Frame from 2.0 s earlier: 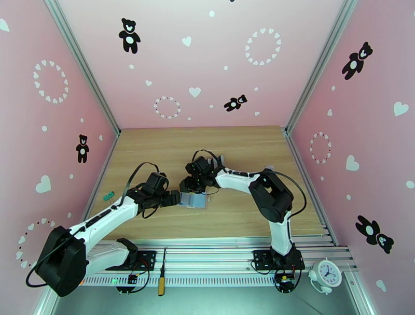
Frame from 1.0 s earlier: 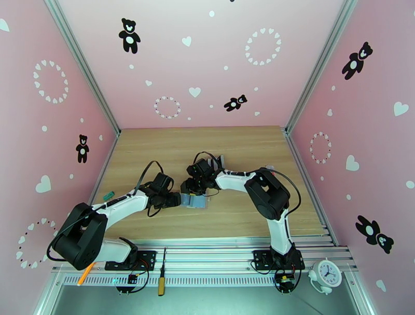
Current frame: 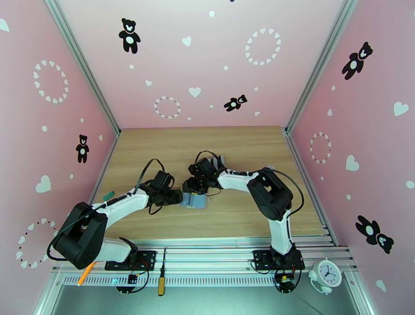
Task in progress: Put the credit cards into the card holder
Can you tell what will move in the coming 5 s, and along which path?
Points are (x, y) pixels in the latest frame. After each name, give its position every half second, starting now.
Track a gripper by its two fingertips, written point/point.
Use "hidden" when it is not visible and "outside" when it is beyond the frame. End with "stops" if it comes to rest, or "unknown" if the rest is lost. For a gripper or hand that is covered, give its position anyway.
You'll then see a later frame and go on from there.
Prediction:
left gripper: (182, 200)/(182, 194) (186, 190)/(185, 184) (195, 173)/(193, 167) (203, 164)/(202, 159) (206, 165)/(204, 160) stops
right gripper: (184, 192)/(183, 187) (187, 183)/(186, 177) (200, 170)/(199, 164) (217, 164)/(216, 158) (220, 162)/(218, 157) (219, 164)/(217, 159) (219, 166)/(216, 161) stops

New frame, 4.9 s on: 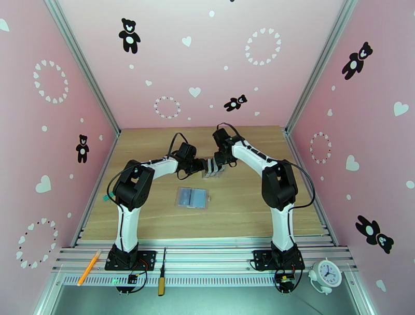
black credit card: (219, 163) (219, 163) (219, 163) (220, 163) (220, 163) (220, 162) (218, 162) (215, 164) (211, 167) (204, 176) (197, 185)
left gripper: (207, 167)/(206, 162) (207, 167)/(206, 162) (207, 167)/(206, 162) (207, 167)/(206, 162) (208, 167)/(206, 162) (208, 167)/(206, 162) (207, 167)/(206, 162) (204, 167)/(202, 161) (200, 167)/(199, 161) (194, 179)/(193, 173) (187, 192)/(186, 186)
right gripper: (219, 166)/(217, 163) (219, 166)/(217, 163) (219, 166)/(217, 163) (220, 165)/(217, 163) (221, 164)/(218, 162) (220, 163)/(217, 161) (218, 163)/(216, 161) (216, 165)/(214, 162) (213, 167)/(213, 163) (207, 177)/(207, 174) (201, 187)/(201, 184)

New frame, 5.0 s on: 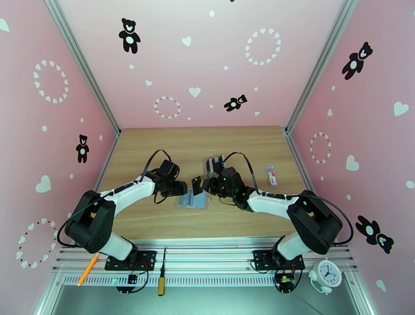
black credit card: (197, 185) (195, 194) (196, 195) (195, 196) (195, 197) (193, 196) stops
right gripper: (201, 187)/(201, 184) (199, 195)/(199, 192) (200, 196)/(200, 193) (199, 197)/(199, 194) (199, 198)/(199, 195) (197, 196)/(197, 194) (196, 196)/(196, 193) (195, 197)/(195, 194) stops

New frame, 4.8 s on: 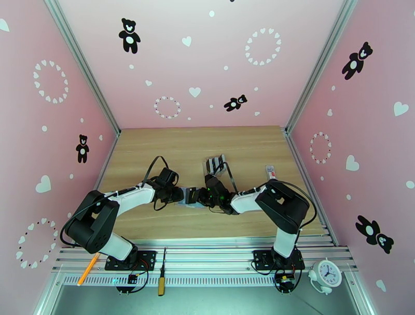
left gripper: (184, 198)/(183, 192) (184, 198)/(183, 192) (184, 198)/(183, 192) (184, 200)/(183, 195) (183, 204)/(182, 199) stops

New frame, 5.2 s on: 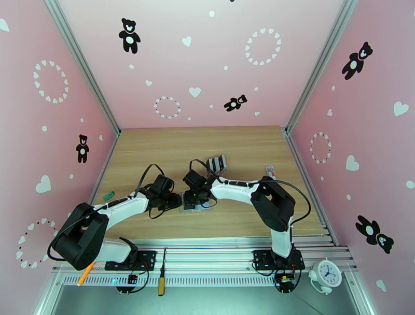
left gripper: (182, 204)/(180, 198) (180, 204)/(179, 198) (181, 204)/(179, 198) (181, 203)/(180, 198) (182, 203)/(180, 198) (182, 203)/(180, 198) (182, 203)/(180, 198) (182, 202)/(181, 197) (184, 200)/(182, 195) (185, 196)/(183, 191) (185, 194)/(184, 189)

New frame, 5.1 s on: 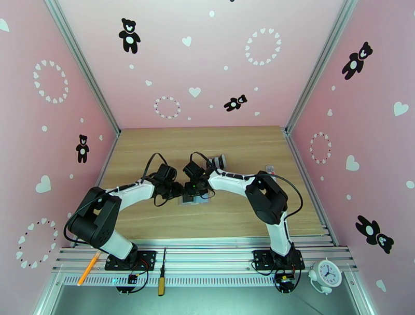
right gripper: (186, 193)/(185, 187) (187, 192)/(186, 186) (199, 192)/(197, 186) (207, 191)/(205, 186) (206, 193)/(204, 188) (206, 195)/(204, 189) (208, 194)/(206, 188) (209, 193)/(207, 187) (207, 191)/(205, 185) (202, 189)/(201, 183) (197, 188)/(196, 182)

